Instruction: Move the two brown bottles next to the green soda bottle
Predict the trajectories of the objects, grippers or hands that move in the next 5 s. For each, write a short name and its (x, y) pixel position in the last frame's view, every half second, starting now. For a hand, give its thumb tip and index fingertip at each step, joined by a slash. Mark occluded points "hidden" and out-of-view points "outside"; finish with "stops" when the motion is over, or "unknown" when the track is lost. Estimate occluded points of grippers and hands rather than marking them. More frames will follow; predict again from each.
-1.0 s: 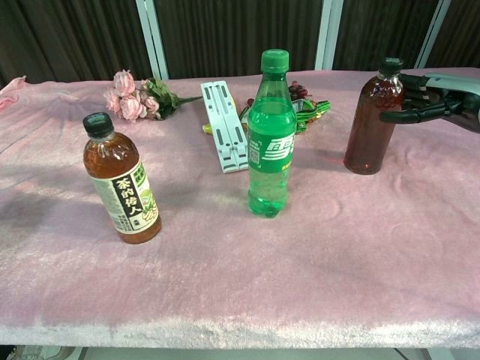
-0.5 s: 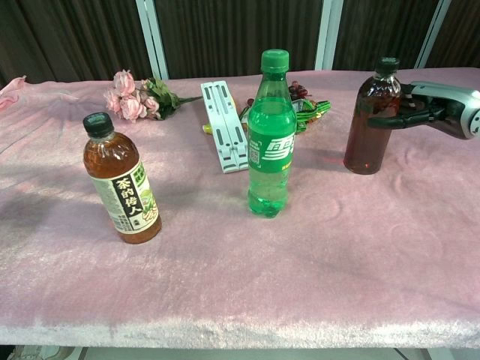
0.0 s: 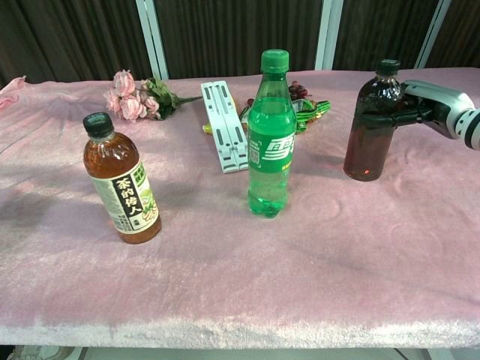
unlabeled dark brown bottle: (373, 125) (361, 109) (337, 135) (331, 146) (327, 155) (326, 160) (325, 160) stops
left robot hand: outside outside outside outside outside outside outside outside outside (73, 193)/(85, 114) (114, 202)/(122, 128)
right robot hand: (361, 119)/(361, 98) (348, 107)/(346, 87) (322, 134)/(319, 110) (317, 144)/(314, 120) (310, 154)/(309, 129) (309, 160)/(308, 130) (315, 158)/(301, 101) (347, 155)/(327, 76) outside outside outside

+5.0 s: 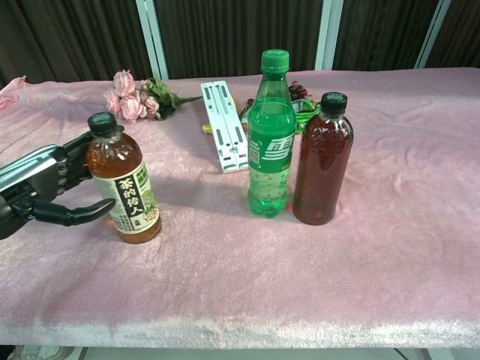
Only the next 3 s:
labeled brown tea bottle: (125, 182) (144, 180) (143, 139) (181, 145) (205, 157) (205, 158) (197, 162)
left robot hand: (114, 202)/(122, 128) (148, 192)/(152, 142) (149, 146)/(146, 107) (190, 150)/(186, 113) (215, 164)/(210, 125) (213, 166)/(205, 119) (168, 157)/(169, 98)

